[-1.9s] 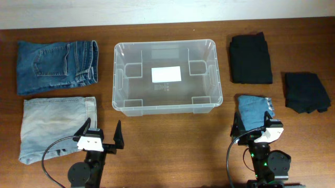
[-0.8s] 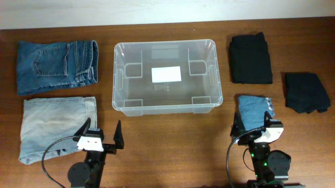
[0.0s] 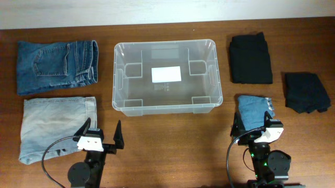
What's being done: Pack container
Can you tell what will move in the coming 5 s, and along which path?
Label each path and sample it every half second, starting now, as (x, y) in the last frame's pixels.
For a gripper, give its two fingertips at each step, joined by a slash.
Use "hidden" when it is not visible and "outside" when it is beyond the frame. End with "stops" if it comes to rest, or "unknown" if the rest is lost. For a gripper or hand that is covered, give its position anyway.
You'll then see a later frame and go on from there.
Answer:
robot's right gripper: (237, 111)/(264, 112) (238, 111)/(264, 111) (236, 108)/(267, 100) (251, 69)/(287, 65) (273, 41)/(301, 44) (264, 55)/(287, 56) (257, 60)/(279, 57) (253, 63)/(275, 59) (260, 62)/(265, 61) (266, 59)/(267, 59) (260, 53)/(282, 55)

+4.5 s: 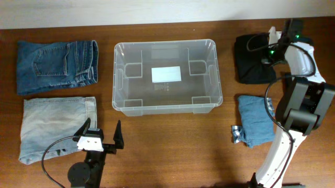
large folded black garment: (255, 59) (255, 59) (255, 59) (255, 60) (255, 60) (255, 60) (255, 59) (253, 56) (252, 42) (222, 34) (159, 50)
robot's right gripper: (266, 59)/(267, 59) (260, 53)/(282, 55) (257, 63)/(278, 63) (256, 63)/(277, 63) (255, 64)/(275, 64) (256, 66)/(275, 65) (258, 66)/(264, 66) (259, 64)/(260, 64) (256, 37)/(257, 37) (225, 22)/(226, 22) (157, 45)/(158, 45)

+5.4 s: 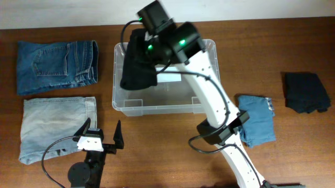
large folded black garment: (140, 60) (139, 66) (136, 72) (137, 78) (141, 82) (144, 83) stops
robot's right gripper: (138, 55)/(139, 55) (137, 61)/(138, 61) (133, 67)/(134, 67) (131, 77)/(134, 77) (134, 79)/(156, 75) (148, 76)/(166, 68) (152, 79)/(154, 78) (147, 75)/(150, 74) (138, 74)/(141, 72) (136, 79)/(140, 78) (165, 46)/(183, 42)

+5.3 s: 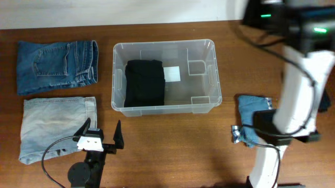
small folded dark garment: (306, 92) (306, 92) (306, 92) (306, 92) (306, 92) (306, 92) (306, 92) (306, 92) (305, 92) (303, 91) (299, 86)
robot's right gripper: (245, 8)/(269, 13) (322, 39)/outside outside (329, 93)/outside (320, 84)/(329, 106) (318, 86)/(326, 109) (320, 92)/(328, 114) (317, 90)/(326, 112) (313, 86)/(322, 107) (314, 92)/(319, 104) (314, 98)/(314, 98)

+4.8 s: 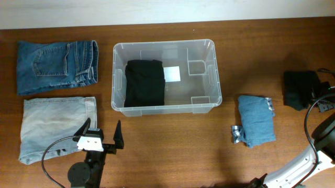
small folded dark garment: (303, 90) (293, 79) (280, 41) (221, 44) (179, 68) (176, 79) (177, 84) (177, 84) (178, 85) (179, 85) (181, 85)
robot's right gripper: (314, 98)/(315, 100) (307, 85)/(307, 85) (302, 47)/(302, 47) (218, 38)/(218, 38) (183, 66)/(183, 66) (181, 80)/(181, 79) (181, 82)/(196, 80) (178, 66)/(188, 65) (164, 83)/(165, 82) (170, 90)/(170, 90) (173, 93)/(175, 92)

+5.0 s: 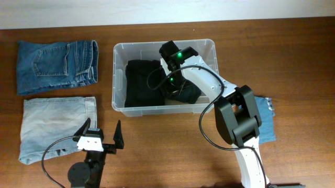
small blue garment with plaid trim: (255, 121) (255, 121) (255, 121) (255, 121) (255, 121) (256, 112) (256, 100) (256, 92) (254, 90) stops
robot's right gripper: (173, 93)/(175, 92) (173, 75)/(195, 66) (233, 52)/(264, 55) (272, 75)/(298, 91) (252, 97)/(272, 114) (245, 112)/(263, 129) (249, 98)/(266, 115) (251, 78)/(267, 91) (262, 75)/(285, 80) (257, 85)/(279, 83) (251, 87)/(272, 83)

